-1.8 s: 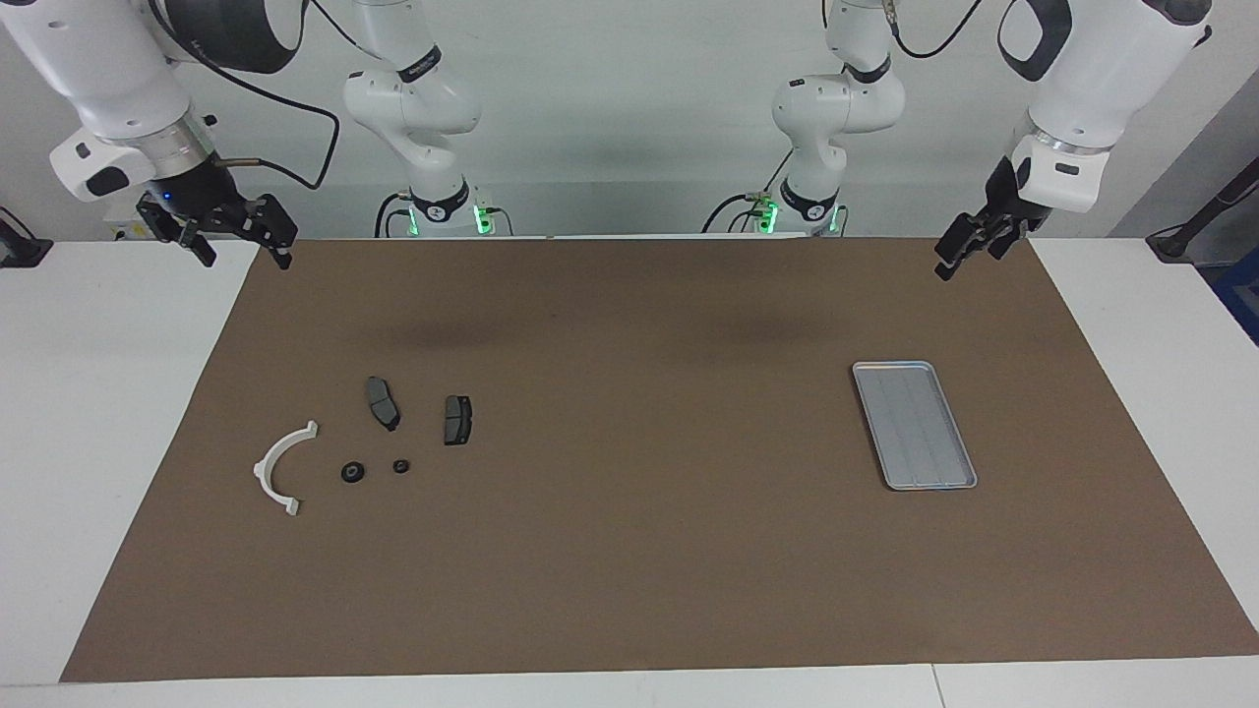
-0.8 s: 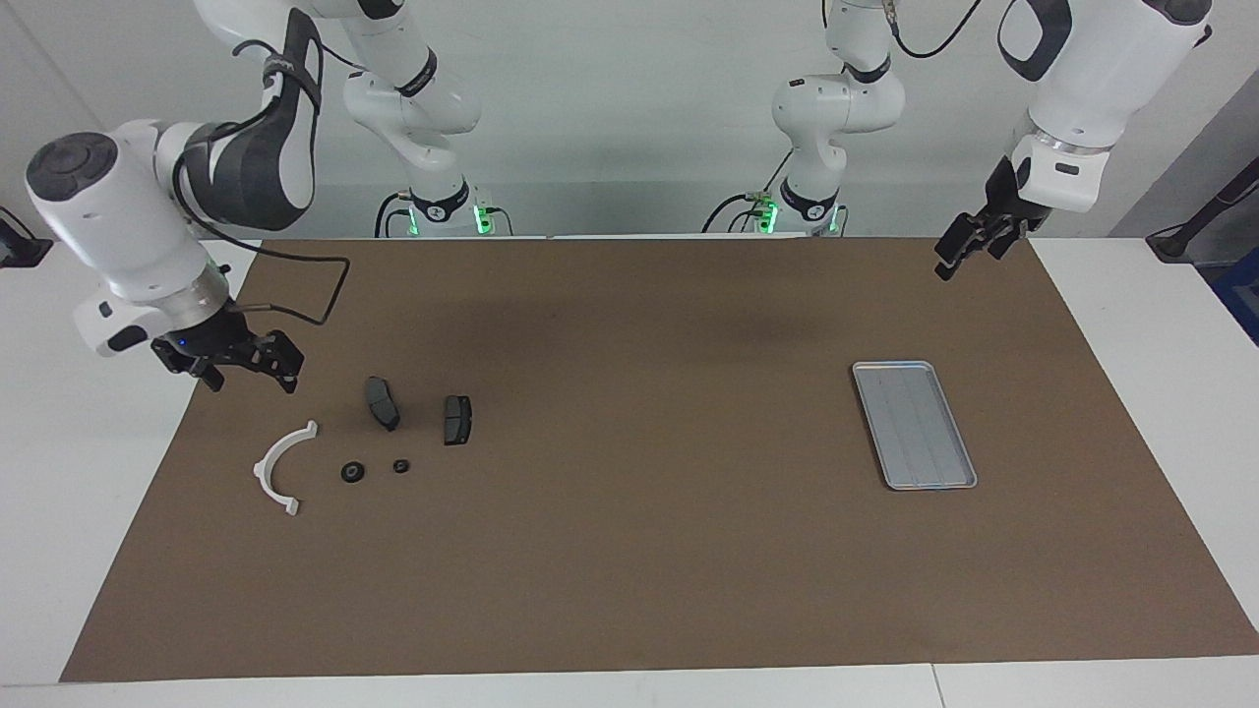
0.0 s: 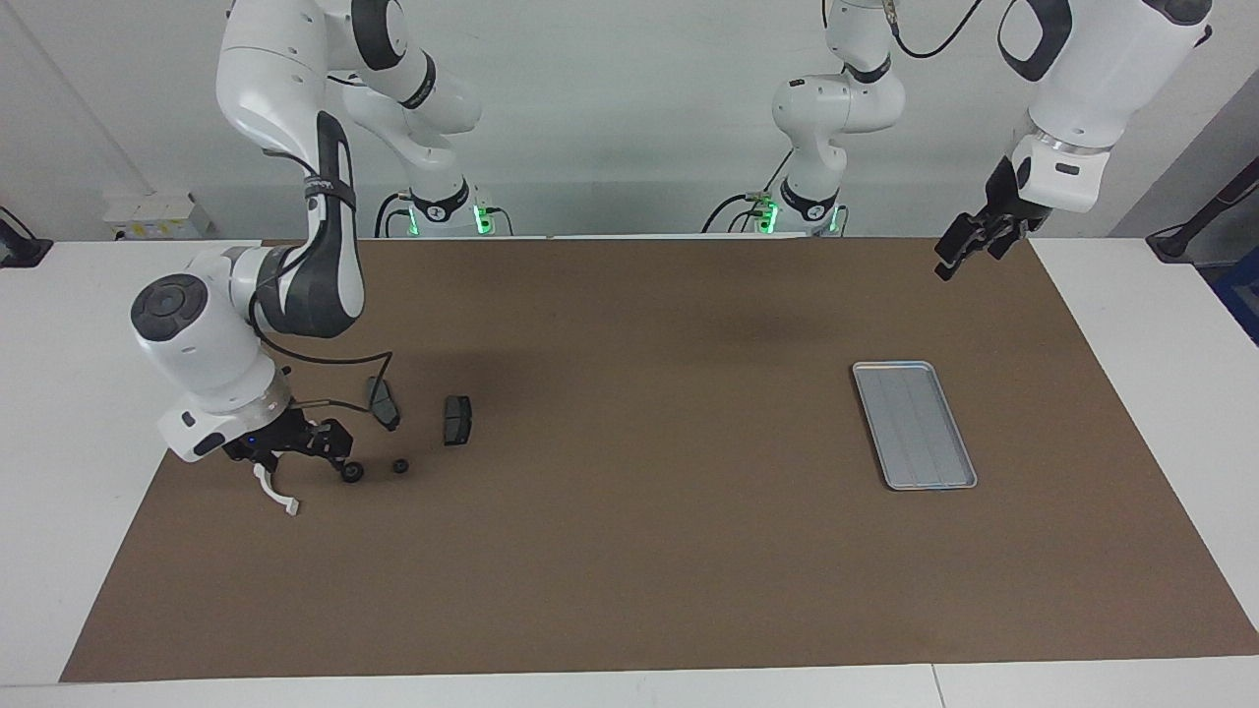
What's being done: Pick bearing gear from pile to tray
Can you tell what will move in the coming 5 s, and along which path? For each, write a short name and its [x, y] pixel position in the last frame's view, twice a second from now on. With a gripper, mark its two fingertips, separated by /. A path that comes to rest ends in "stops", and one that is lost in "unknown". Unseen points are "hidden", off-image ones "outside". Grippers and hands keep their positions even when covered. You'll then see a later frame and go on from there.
larger black bearing gear: [352, 472] [352, 472] [352, 472] [352, 472] [352, 472] [352, 472] [380, 465] [491, 426] [591, 384] [619, 378] [621, 381]
robot's right gripper: [275, 467]/[337, 465] [299, 487]/[359, 484] [313, 483]/[371, 480] [319, 476]/[376, 473] [329, 471]/[376, 468] [344, 471]/[365, 470] [341, 477]/[363, 475] [470, 429]/[494, 429] [582, 384]/[604, 386] [614, 376]/[635, 378] [612, 387]/[632, 388]

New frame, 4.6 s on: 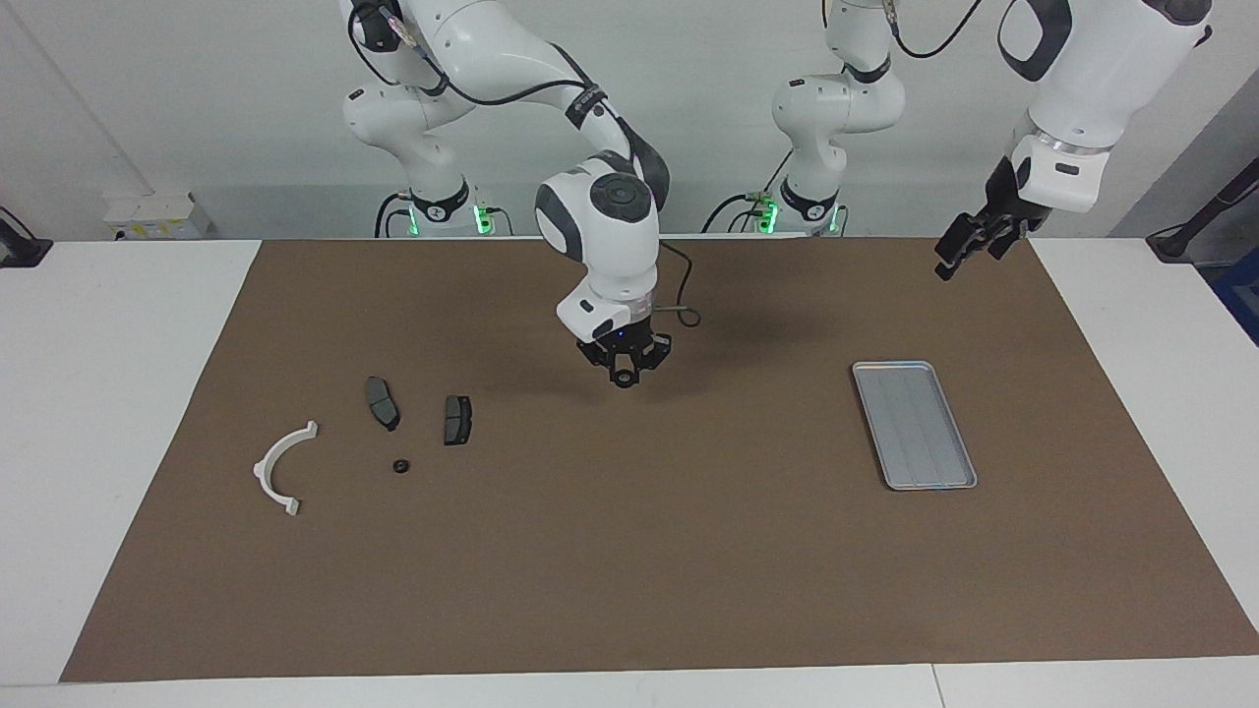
robot's left gripper: [947, 274]/[995, 255] [947, 274]/[995, 255] [947, 274]/[995, 255] [947, 274]/[995, 255] [946, 274]/[995, 255] [938, 274]/[989, 256] [877, 279]/[929, 262] [791, 299]/[835, 274] [682, 360]/[721, 330] [621, 397]/[659, 367] [613, 402]/[650, 373]
robot's right gripper: [614, 379]/[635, 381] [611, 388]/[630, 389] [612, 388]/[631, 389] [606, 387]/[640, 389] [554, 391]/[605, 396] [398, 435]/[451, 432] [359, 450]/[411, 447] [370, 450]/[420, 446] [354, 453]/[402, 448] [359, 462]/[407, 458] [368, 470]/[415, 465]

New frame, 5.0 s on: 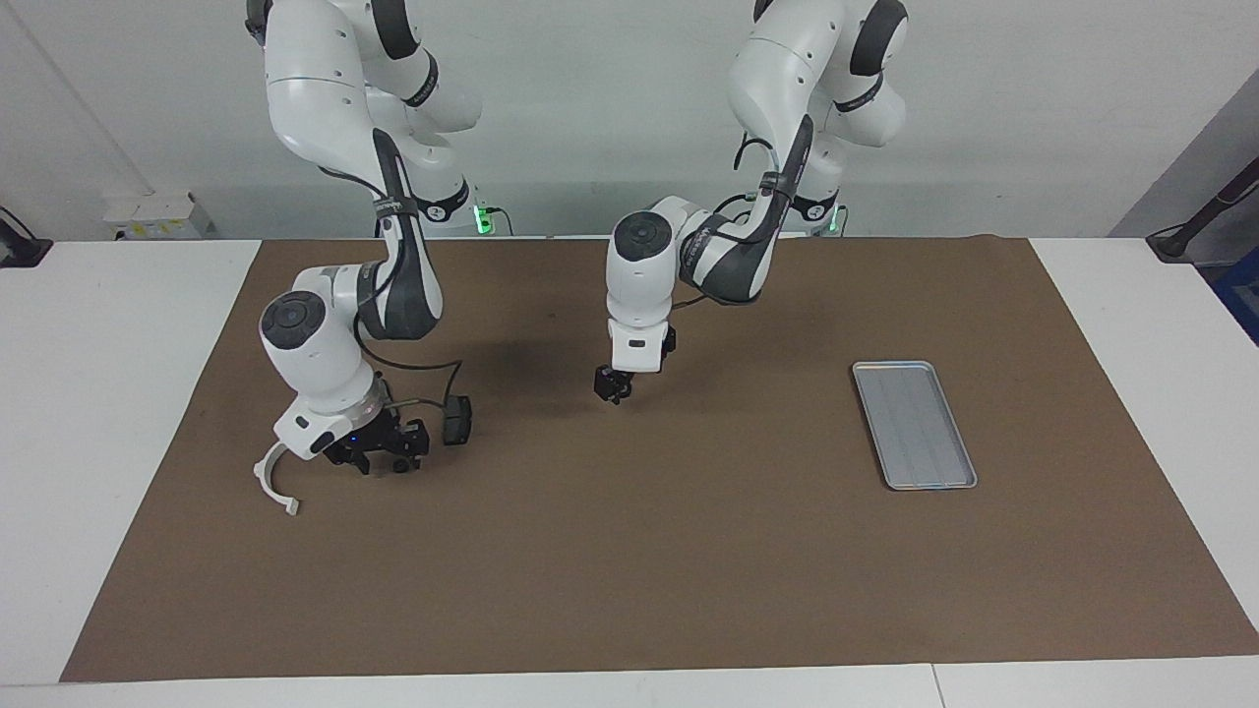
larger black bearing gear: [622, 389] [622, 389] [622, 389] [622, 389] [620, 389] [657, 393] [733, 397] [860, 399] [910, 397] [901, 393] [895, 395]
smaller black bearing gear: [401, 466] [401, 466] [401, 466] [401, 466] [400, 467] [395, 470] [408, 466] [541, 412] [633, 374] [646, 386] [646, 391]
robot's left gripper: [613, 402]/[651, 373] [609, 402]/[647, 374] [606, 403]/[643, 375] [604, 402]/[638, 376] [609, 400]/[629, 386] [625, 403]/[638, 392] [734, 404]/[749, 393] [869, 408]/[888, 401] [899, 407]/[918, 404] stops
robot's right gripper: [368, 470]/[415, 465] [370, 473]/[416, 468] [378, 475]/[414, 471] [385, 474]/[421, 470] [392, 474]/[407, 472] [388, 477]/[403, 475] [394, 476]/[410, 473] [551, 416]/[566, 415] [636, 375]/[649, 375] [642, 394]/[655, 393] [640, 399]/[653, 399]

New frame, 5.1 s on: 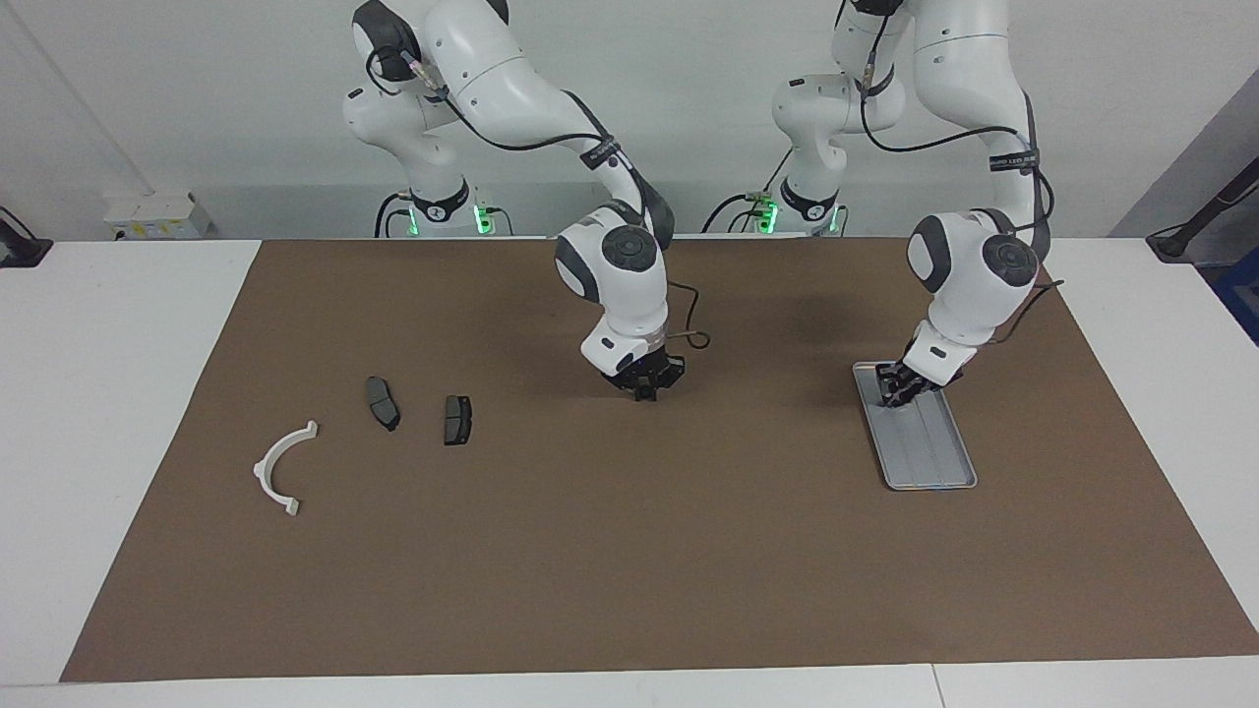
smaller black bearing gear: [645, 391] [645, 391] [645, 391] [645, 391] [645, 391] [645, 391] [645, 391] [645, 391] [645, 391] [645, 393] [682, 407]
robot's left gripper: [888, 402]/[906, 401] [883, 402]/[906, 400] [835, 406]/[882, 394] [712, 392]/[753, 369] [636, 406]/[677, 382] [632, 404]/[670, 382] [626, 402]/[660, 382] [634, 400]/[652, 390] [637, 403]/[653, 394] [639, 403]/[652, 395] [675, 420]/[688, 410]
robot's right gripper: [640, 399]/[653, 399] [610, 401]/[655, 402] [452, 417]/[513, 415] [270, 335]/[346, 330] [260, 292]/[334, 290] [238, 296]/[310, 296] stops

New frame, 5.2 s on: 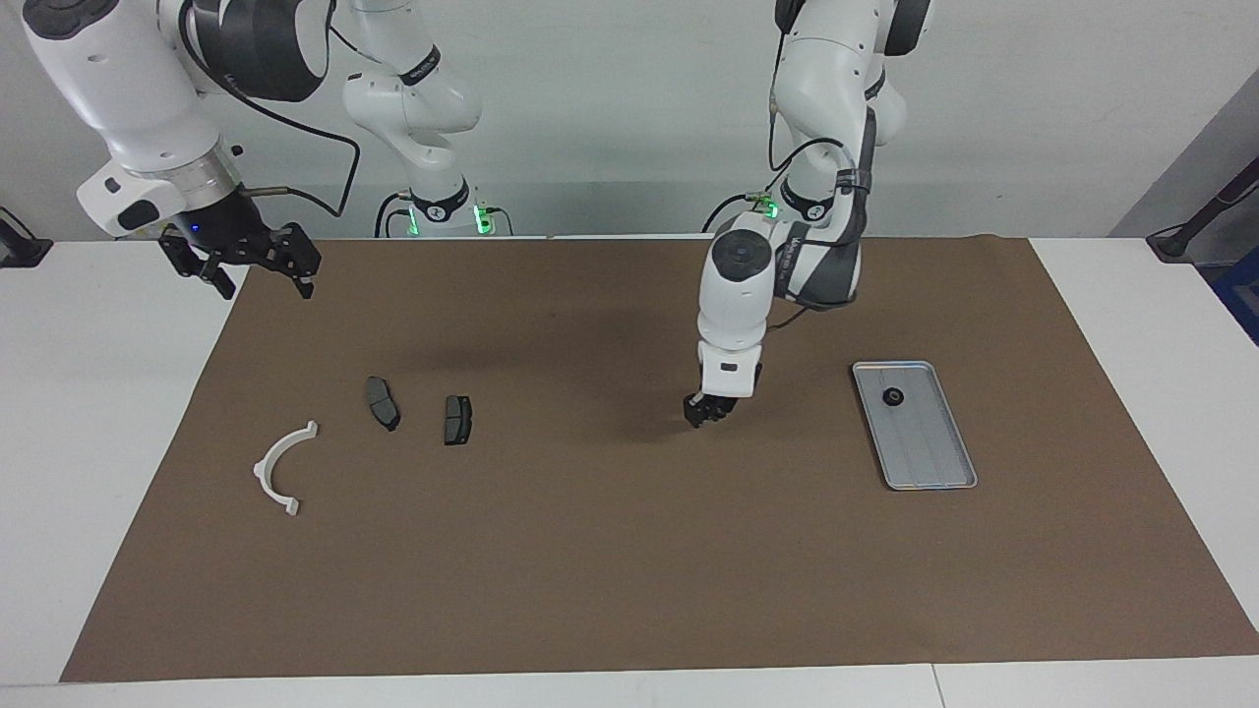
smaller black bearing gear: [704, 415] [842, 427] [909, 424] [909, 426] [913, 431] stops
robot's left gripper: [709, 423]/[722, 414] [849, 437]/[864, 429] [918, 435]/[935, 430] [902, 437]/[919, 433] [910, 444]/[926, 440] [901, 446]/[935, 437] [945, 421]/[996, 406] [961, 338]/[1014, 324] [960, 307]/[1014, 294] [968, 292]/[1024, 281] [966, 292]/[1022, 281]

